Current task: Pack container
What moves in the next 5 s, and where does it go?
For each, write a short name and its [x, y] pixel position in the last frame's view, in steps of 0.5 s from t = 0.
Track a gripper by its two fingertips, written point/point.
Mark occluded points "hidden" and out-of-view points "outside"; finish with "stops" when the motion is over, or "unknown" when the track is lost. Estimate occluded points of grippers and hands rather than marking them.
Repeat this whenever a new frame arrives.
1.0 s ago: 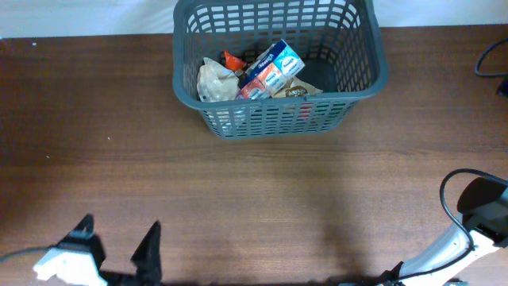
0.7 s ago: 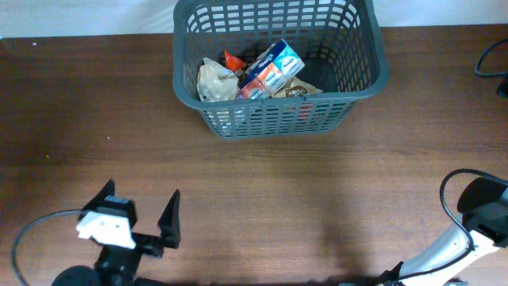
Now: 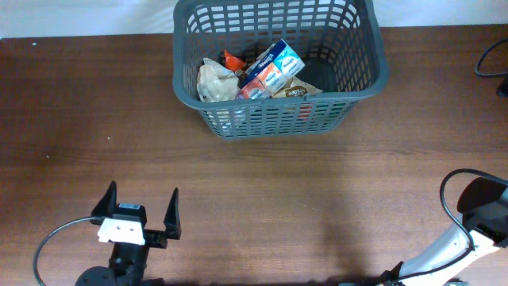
robot's left gripper: [123, 182]/[173, 188] [132, 167]/[179, 176] [147, 170]/[190, 180] stops
robot's right gripper: [503, 91]/outside [503, 91]/outside [503, 91]/outside [503, 91]/outside [503, 91]/outside [503, 91]/outside [503, 91]/outside [503, 91]/outside outside [455, 75]/outside [401, 144]/[469, 131]

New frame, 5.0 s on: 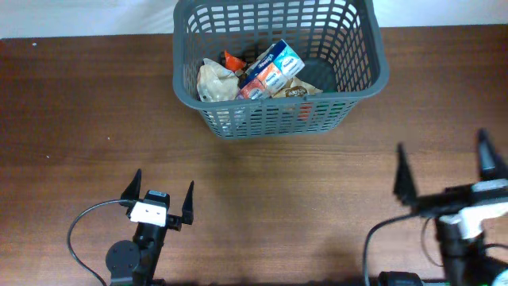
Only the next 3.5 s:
robot's right gripper: [401, 144]/[469, 131] [367, 163]/[421, 147] [370, 162]/[423, 152] [368, 164]/[419, 154] [357, 168]/[403, 158] [350, 176]/[392, 166] stops

